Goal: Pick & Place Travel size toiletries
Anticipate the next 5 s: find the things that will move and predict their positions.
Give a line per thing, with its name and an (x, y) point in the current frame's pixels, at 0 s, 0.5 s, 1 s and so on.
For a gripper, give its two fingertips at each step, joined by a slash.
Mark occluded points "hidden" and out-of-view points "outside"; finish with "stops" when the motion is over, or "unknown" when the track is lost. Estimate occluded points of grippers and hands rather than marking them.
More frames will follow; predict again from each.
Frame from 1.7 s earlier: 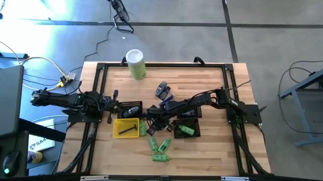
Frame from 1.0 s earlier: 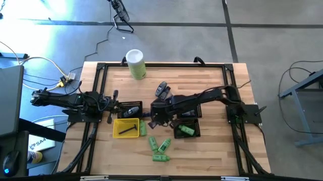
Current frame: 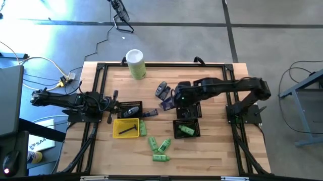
dark blue tube: (169, 104) (181, 104) (185, 104) (187, 106) (187, 108) (188, 108) (189, 106) hidden hidden hidden hidden
robot's right gripper: (181, 106)/(180, 102) (190, 106)/(190, 102) (196, 106)/(196, 102) (193, 112)/(194, 108) (194, 114)/(194, 110) (193, 113)/(193, 108) (190, 111)/(190, 107) (175, 107)/(174, 104) (167, 103)/(167, 100) stops

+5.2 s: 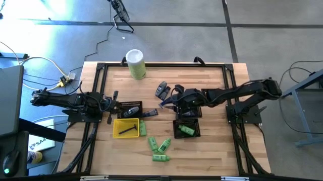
robot's right gripper: (164, 107)/(164, 104) (163, 109)/(163, 107) (163, 117)/(163, 114) (159, 130)/(158, 127) (155, 145)/(154, 142) (160, 144)/(159, 139) (163, 147)/(160, 136) (166, 149)/(163, 139) (168, 150)/(164, 141) stops

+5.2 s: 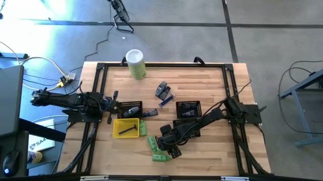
small green bottle: (164, 146) (163, 144) (168, 135) (171, 133) (178, 130) (182, 129) (184, 129) (184, 131) (184, 133) stops
robot's right gripper: (167, 149)/(164, 142) (166, 147)/(164, 141) (171, 139)/(170, 132) (174, 136)/(173, 129) (181, 133)/(181, 126) (187, 130)/(187, 124) (187, 131)/(187, 125) (187, 132)/(188, 125) (186, 130)/(187, 122) (172, 132)/(172, 124) (165, 128)/(165, 120)

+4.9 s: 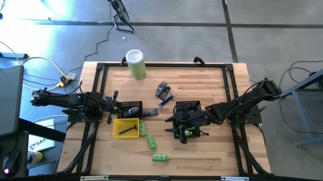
robot's right gripper: (165, 129)/(165, 122) (162, 112)/(163, 104) (162, 103)/(163, 96) (163, 106)/(164, 99) (162, 105)/(163, 98) (160, 100)/(161, 94) (160, 104)/(160, 98) (158, 106)/(158, 99) (158, 107)/(159, 101) stops

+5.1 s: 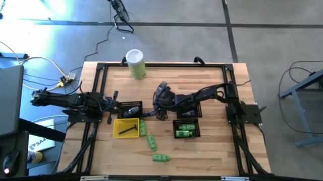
robot's right gripper: (158, 108)/(160, 103) (159, 107)/(160, 104) (159, 106)/(159, 106) (157, 107)/(157, 107) (158, 108)/(158, 107) (158, 108)/(159, 106) (161, 107)/(162, 104) (166, 107)/(166, 104) (165, 108)/(165, 105) stops

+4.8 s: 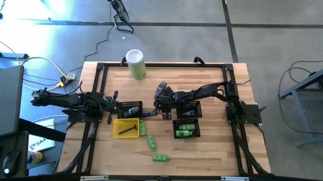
robot's left gripper: (129, 111)/(129, 111) (129, 111)/(129, 111) (129, 111)/(129, 111) (129, 111)/(129, 111) (129, 110)/(129, 110) (129, 110)/(129, 110) (129, 110)/(129, 110) (129, 109)/(129, 109) (132, 99)/(132, 99) (145, 96)/(145, 96) (146, 92)/(146, 92)
robot's right gripper: (162, 108)/(162, 104) (163, 108)/(163, 105) (163, 107)/(163, 106) (161, 105)/(161, 105) (155, 101)/(155, 100) (155, 103)/(155, 103) (163, 101)/(163, 101) (173, 100)/(173, 100) (190, 93)/(190, 93) (195, 92)/(195, 92) (195, 90)/(195, 90)

